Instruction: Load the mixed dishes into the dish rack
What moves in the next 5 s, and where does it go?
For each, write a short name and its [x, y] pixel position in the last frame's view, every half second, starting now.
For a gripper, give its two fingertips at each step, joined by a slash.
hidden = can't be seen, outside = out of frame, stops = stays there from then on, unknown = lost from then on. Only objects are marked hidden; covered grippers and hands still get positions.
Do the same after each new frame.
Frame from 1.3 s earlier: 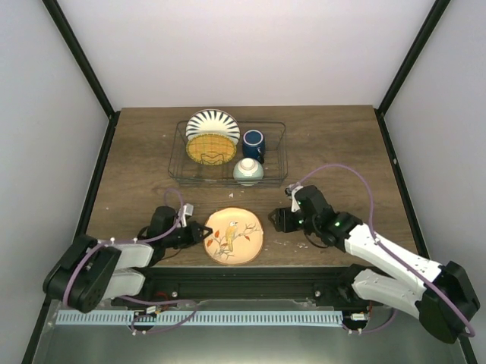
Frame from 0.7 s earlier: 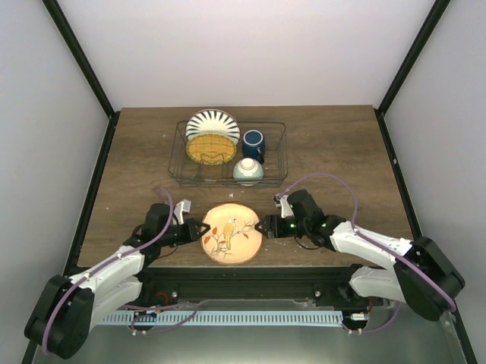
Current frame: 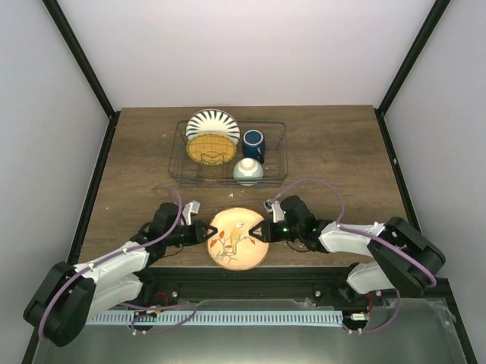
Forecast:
peach plate with bird design: [238, 238] [234, 241] [238, 239] [241, 216] [233, 181] [221, 155] [215, 156] [213, 160] [211, 165] [208, 169] [208, 169]
robot's left gripper: [217, 230]/[218, 230] [214, 232]/[219, 231] [210, 225]/[222, 223] [197, 229]/[215, 225] [196, 235]/[214, 230] [196, 235]/[214, 230] [199, 232]/[215, 227] stops
robot's right gripper: [249, 233]/[254, 233] [247, 233]/[250, 233] [251, 230]/[254, 229] [257, 209]/[260, 207] [251, 176]/[254, 172] [239, 148]/[241, 144] [230, 152]/[231, 147] [228, 154]/[229, 149] [225, 159]/[226, 155] [218, 165]/[219, 160] [216, 173]/[219, 161]

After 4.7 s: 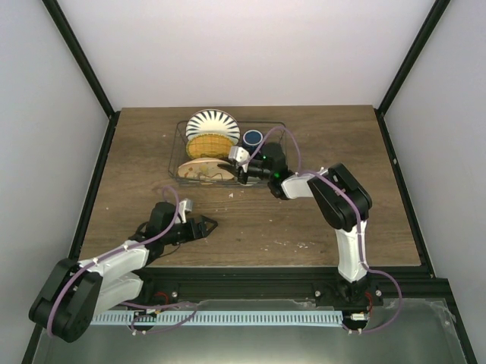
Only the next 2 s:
robot's left gripper: [202, 229]/[217, 224] [200, 230]/[216, 225] [198, 198]/[217, 194] [146, 147]/[168, 137] [132, 164]/[155, 150]
robot's right gripper: [218, 166]/[219, 161] [218, 175]/[225, 157] [236, 147]/[257, 125] [328, 135]/[355, 139] [335, 161]/[360, 171]

